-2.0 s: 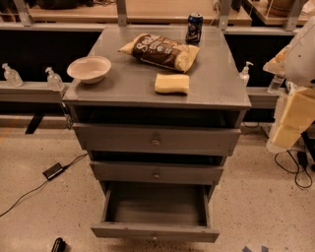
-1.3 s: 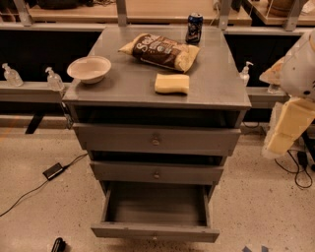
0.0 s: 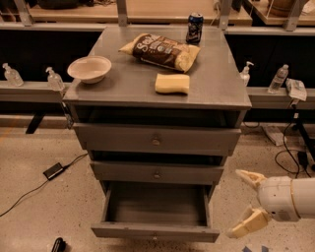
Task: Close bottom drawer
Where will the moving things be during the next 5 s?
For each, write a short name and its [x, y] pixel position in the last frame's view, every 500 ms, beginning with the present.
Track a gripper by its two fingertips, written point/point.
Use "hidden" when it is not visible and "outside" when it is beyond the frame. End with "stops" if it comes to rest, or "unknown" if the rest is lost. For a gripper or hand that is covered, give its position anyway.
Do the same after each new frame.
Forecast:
white robot gripper with yellow fingers: [236, 171]/[228, 235] [231, 171]/[221, 233] [214, 171]/[204, 227] [197, 173]/[187, 222] [191, 181]/[183, 228] [186, 205]/[180, 240] [182, 224]/[179, 241] [178, 227]/[177, 233] [180, 229]/[180, 232] [180, 236]/[180, 239] [181, 248]/[181, 250]

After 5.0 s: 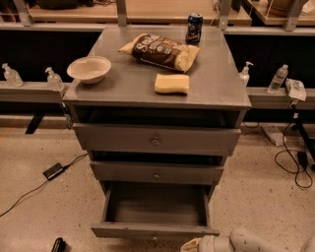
gray wooden drawer with round knob: [156, 212] [156, 212] [156, 212] [156, 212] [156, 209] [156, 205] [156, 204] [156, 200] [156, 196] [156, 195] [156, 194]
white robot gripper with yellow fingers: [181, 248]/[181, 250] outside outside [169, 248]/[169, 250] [169, 244]/[169, 247] [169, 239]/[169, 242] [167, 236]/[167, 239] [165, 228]/[165, 231] [163, 222]/[163, 225] stops

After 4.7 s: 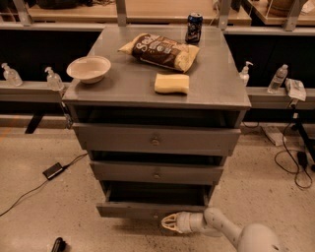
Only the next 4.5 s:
gray wooden drawer with round knob: [156, 195] [156, 193] [156, 192] [157, 190] [157, 187] [157, 187] [157, 185] stops
white robot gripper with yellow fingers: [162, 221]/[162, 224] [162, 222]/[162, 225] [161, 220]/[161, 223] [160, 215]/[160, 218] [160, 211]/[160, 214] [160, 210]/[160, 212] [160, 206]/[160, 209] stops

